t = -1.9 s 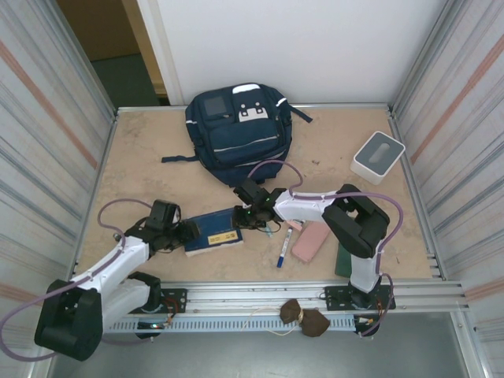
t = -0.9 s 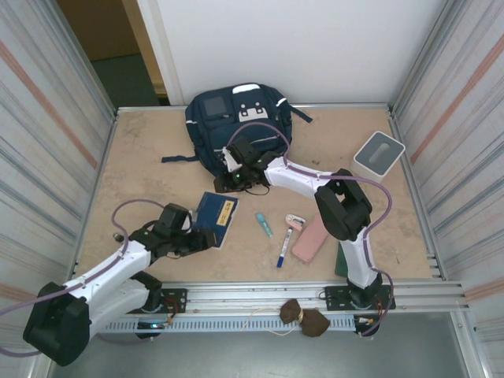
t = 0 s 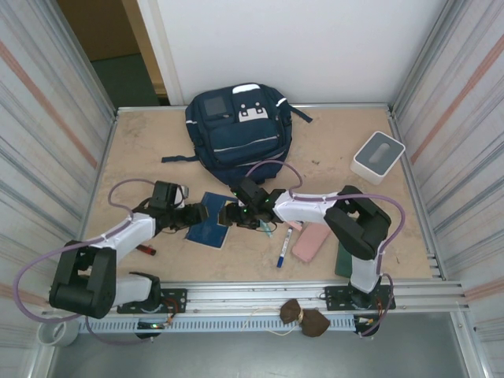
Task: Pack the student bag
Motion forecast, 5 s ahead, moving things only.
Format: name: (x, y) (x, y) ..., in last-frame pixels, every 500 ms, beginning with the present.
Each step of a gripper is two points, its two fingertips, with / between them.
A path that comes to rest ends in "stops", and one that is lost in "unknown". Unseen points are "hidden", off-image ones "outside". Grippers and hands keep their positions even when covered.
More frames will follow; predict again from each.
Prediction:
blue book with yellow label: (213, 220) (213, 218) (214, 217) (216, 217) (217, 210) (216, 194) (219, 180) (230, 160) (267, 141) (309, 141) (310, 151)
robot's left gripper: (193, 219)/(206, 215) (199, 227)/(210, 224) (186, 223)/(201, 217) (198, 226)/(208, 222) (197, 222)/(207, 217) (193, 207)/(203, 197) (207, 191)/(208, 190) (217, 154)/(217, 154) (227, 144)/(234, 143) (236, 134)/(250, 144) (244, 143)/(253, 158)
robot's right gripper: (223, 220)/(237, 222) (229, 218)/(229, 218) (232, 208)/(232, 208) (229, 213)/(237, 214) (232, 208)/(233, 208) (234, 186)/(234, 186) (236, 181)/(236, 181) (242, 161)/(250, 165) (274, 144)/(274, 144) (319, 148)/(319, 149) (319, 155)/(319, 155)

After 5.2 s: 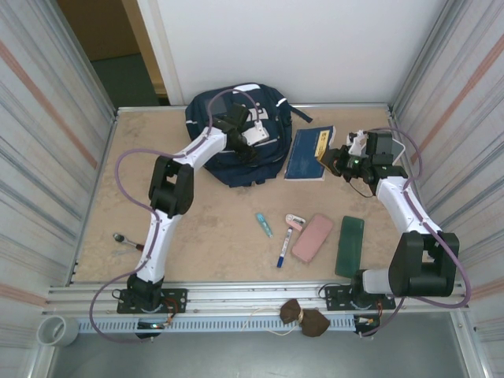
blue book with yellow label: (310, 154) (312, 158) (291, 163) (267, 156) (244, 132) hidden hidden hidden hidden hidden hidden
robot's left gripper: (248, 148)/(252, 155) (248, 146)/(249, 146) (242, 134)/(242, 135) (241, 118)/(241, 118) (243, 112)/(243, 112) (243, 113)/(243, 113) (242, 140)/(251, 142) (176, 146)/(191, 138) (191, 151)/(199, 145) (207, 166)/(208, 165) (214, 166)/(215, 165)
robot's right gripper: (319, 158)/(320, 159) (320, 163)/(321, 163) (300, 168)/(301, 168) (277, 159)/(278, 159) (251, 130)/(252, 132) (264, 133)/(269, 142) (291, 144)/(301, 151) (264, 175)/(273, 177) (288, 164)/(292, 164) (286, 144)/(294, 146) (276, 161)/(290, 159)

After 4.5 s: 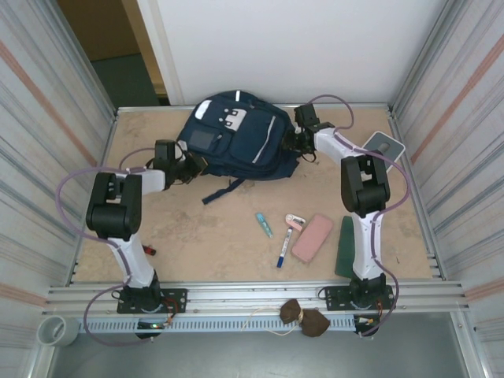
navy backpack: (239, 137) (240, 137) (241, 138) (243, 138) (243, 138) (235, 140) (231, 142) (230, 142) stops
robot's left gripper: (207, 165)/(208, 165) (214, 166)/(215, 165) (214, 166)/(215, 165) (214, 166)/(215, 165) (213, 166)/(214, 165) (203, 167)/(204, 166) (189, 168)/(197, 162) (226, 159)/(239, 167) (253, 171)/(257, 178) (248, 177)/(248, 178) (239, 176)/(241, 179)
robot's right gripper: (286, 145)/(294, 147) (277, 160)/(291, 159) (238, 191)/(251, 185) (234, 181)/(245, 178) (244, 179)/(245, 179) (274, 179)/(275, 178) (273, 183)/(274, 183) (272, 178)/(272, 178) (272, 177)/(272, 177) (280, 176)/(280, 176) (281, 174)/(281, 174)

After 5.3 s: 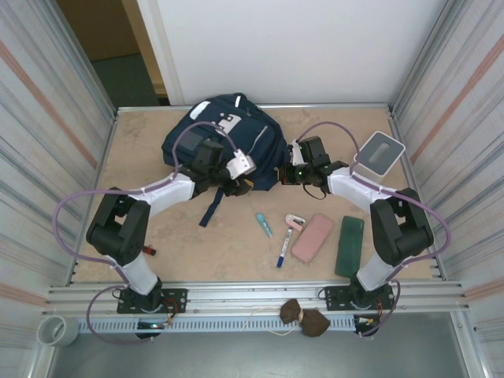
robot's left gripper: (246, 172)/(252, 185) (264, 171)/(268, 182) (255, 177)/(255, 177) (237, 176)/(239, 179) (256, 172)/(260, 184) (262, 174)/(262, 174) (241, 177)/(241, 178) (246, 178)/(251, 189) (268, 169)/(272, 180) (264, 176)/(264, 176) (249, 178)/(249, 178)
robot's right gripper: (280, 175)/(280, 175) (276, 174)/(276, 174) (279, 173)/(279, 173) (274, 165)/(274, 165) (274, 170)/(274, 170) (275, 172)/(275, 172) (281, 163)/(281, 163) stops

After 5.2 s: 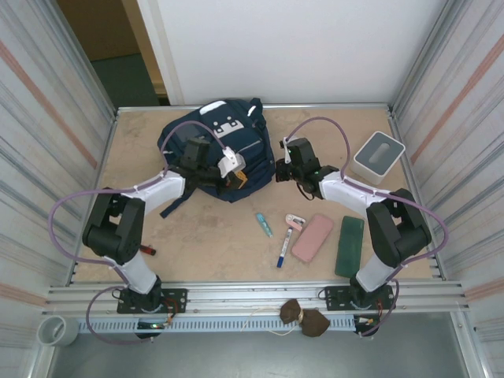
navy backpack: (218, 148) (216, 148) (217, 150) (217, 150) (218, 153) (218, 157) (219, 161) (218, 161) (218, 162) (221, 162) (225, 161)
robot's left gripper: (246, 180)/(246, 180) (237, 180)/(237, 181) (237, 183)/(239, 189) (257, 173)/(262, 185) (260, 174)/(261, 174) (247, 180)/(247, 181) (246, 182)/(246, 182) stops
robot's right gripper: (281, 164)/(281, 164) (280, 157)/(280, 157) (276, 164)/(276, 164) (275, 166)/(275, 166) (279, 168)/(279, 168) (290, 163)/(290, 163) (263, 175)/(273, 170) (255, 177)/(260, 173) (259, 180)/(260, 180) (273, 166)/(273, 166) (283, 159)/(287, 159)

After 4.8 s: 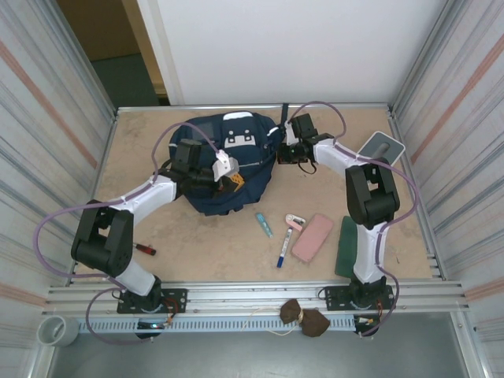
navy backpack: (224, 161) (227, 161) (224, 159) (222, 157) (221, 155) (224, 154) (225, 153) (227, 151) stops
robot's left gripper: (243, 182)/(243, 183) (242, 184)/(243, 185) (242, 188)/(243, 189) (212, 178)/(218, 182) (192, 166)/(209, 166) (196, 170)/(213, 168) (207, 156)/(224, 155) (226, 174)/(244, 176) (230, 175)/(242, 176) (231, 177)/(242, 179) (232, 180)/(239, 180)
robot's right gripper: (281, 156)/(281, 156) (289, 153)/(299, 157) (279, 147)/(280, 148) (278, 168)/(278, 168) (251, 175)/(259, 176) (264, 172)/(269, 173) (263, 186)/(268, 187) stops

